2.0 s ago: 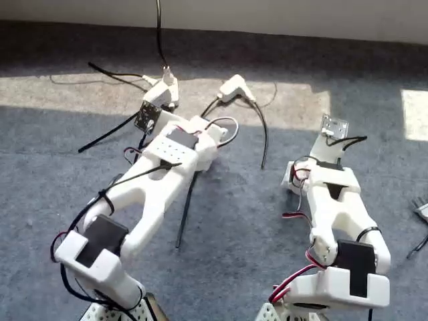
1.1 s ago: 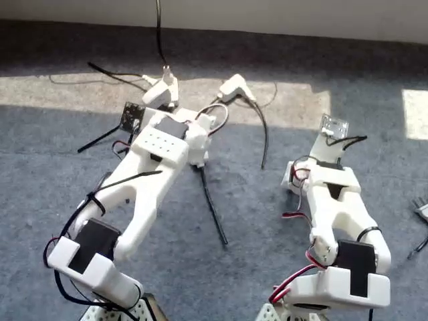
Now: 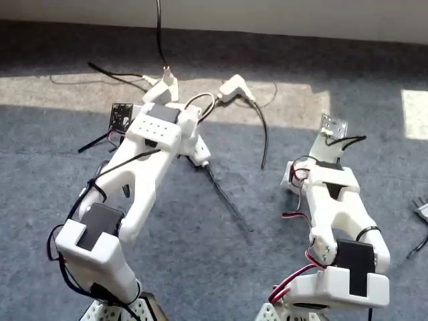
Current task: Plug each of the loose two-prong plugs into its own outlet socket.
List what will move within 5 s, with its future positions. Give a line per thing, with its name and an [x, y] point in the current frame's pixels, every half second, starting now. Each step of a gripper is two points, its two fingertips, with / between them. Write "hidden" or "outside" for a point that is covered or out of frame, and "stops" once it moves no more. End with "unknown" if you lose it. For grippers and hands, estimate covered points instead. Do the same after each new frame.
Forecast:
white two-outlet socket with black cord: [197, 149] [198, 149] [198, 149] [200, 150] [202, 151] [201, 151] [202, 151] [204, 151] stops
left gripper: [182, 151]/[185, 136] [181, 151]/[184, 136] [181, 151]/[183, 136] [169, 149]/[171, 132] [155, 146]/[156, 128] [172, 155]/[175, 137] [183, 157]/[186, 139] [189, 157]/[193, 140] [196, 159]/[203, 142] stops
right gripper: [305, 182]/[316, 185] [285, 185]/[296, 186] [266, 188]/[277, 187] [237, 200]/[247, 197] [205, 215]/[214, 209] [249, 198]/[259, 195] [270, 187]/[280, 187] [275, 179]/[285, 179] [276, 175]/[286, 175] stops

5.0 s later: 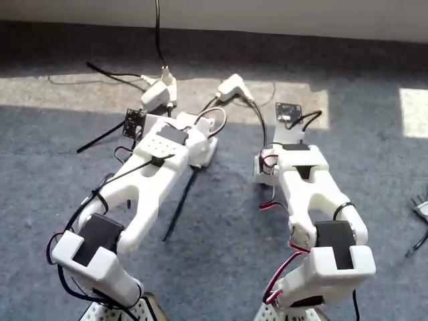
white two-outlet socket with black cord: [205, 151] [203, 151] [199, 154] [188, 164] [186, 166] [175, 174] [168, 176] [166, 175] [165, 173] [163, 169] [163, 168]
left gripper: [195, 157]/[201, 141] [193, 157]/[200, 142] [189, 158]/[197, 144] [179, 163]/[191, 153] [175, 164]/[191, 157] [171, 168]/[187, 166] [166, 168]/[183, 171] [164, 167]/[182, 171] [161, 162]/[183, 167] [149, 153]/[170, 164] [151, 159]/[155, 181]

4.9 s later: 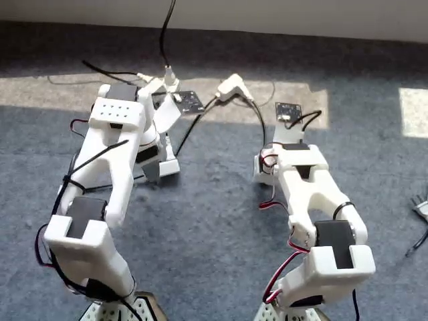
white two-outlet socket with black cord: [163, 169] [164, 165] [164, 161] hidden hidden [173, 96] [176, 105] stops
white outlet socket with black cord: [151, 91] [150, 90] [148, 90] hidden hidden hidden [151, 80] stops
white two-prong plug with black cord: [148, 79] [146, 78] [144, 77] hidden hidden hidden [142, 69] stops
left gripper: [150, 159]/[154, 182] [153, 156]/[159, 176] [156, 146]/[163, 163] [159, 108]/[167, 124] [157, 82]/[170, 95] [140, 74]/[173, 75] [89, 82]/[138, 75] [106, 146]/[154, 142] [155, 183]/[200, 179] [157, 187]/[202, 183] [157, 187]/[203, 182]
right gripper: [276, 175]/[286, 175] [276, 175]/[286, 175] [276, 175]/[286, 175] [276, 175]/[286, 175] [276, 175]/[286, 175] [276, 175]/[287, 175] [285, 174]/[295, 175] [308, 170]/[319, 173] outside outside outside

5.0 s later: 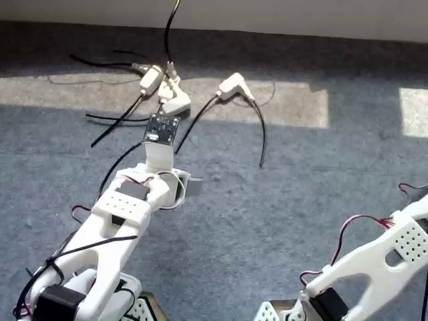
white outlet socket with black cord: hidden hidden hidden hidden hidden [289, 189] [278, 209] [273, 216] [267, 216] [264, 216] [263, 216]
left gripper: [157, 187]/[203, 182] [157, 187]/[203, 182] [157, 187]/[203, 182] [157, 187]/[203, 182] [153, 184]/[198, 178] [149, 182]/[195, 175] stops
right gripper: outside outside outside outside outside [286, 187]/[306, 190] [278, 209]/[297, 209] [282, 215]/[299, 215] [284, 218]/[300, 218] [283, 217]/[299, 217] [279, 214]/[295, 214]

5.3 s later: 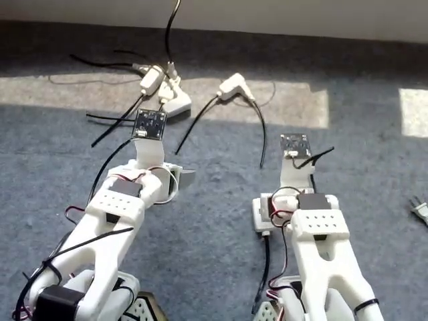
white outlet socket with black cord: [263, 216] [262, 216] [253, 220] [253, 220] [253, 220] [252, 221] [240, 225] [240, 225] [242, 224] [251, 218] [265, 211]
right gripper: [277, 213]/[293, 213] [281, 221]/[297, 221] [289, 225]/[305, 225] [287, 211]/[303, 211] [267, 219]/[283, 216] [270, 225]/[286, 222] [274, 231]/[290, 229] [260, 223]/[276, 219] [241, 231]/[259, 223] [250, 230]/[268, 223] [261, 223]/[279, 218]

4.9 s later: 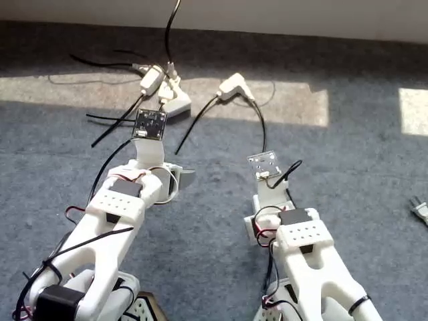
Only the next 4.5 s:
white outlet socket with black cord: [265, 211] hidden [263, 212] hidden [255, 208] hidden hidden [302, 145] [302, 145] hidden
right gripper: [262, 225]/[280, 219] [256, 217]/[274, 211] [267, 215]/[286, 211] [256, 226]/[274, 220] [254, 225]/[276, 215] [286, 205]/[312, 187] [281, 195]/[300, 161] [275, 183]/[293, 139] [311, 144]/[342, 107] [303, 137]/[333, 105]

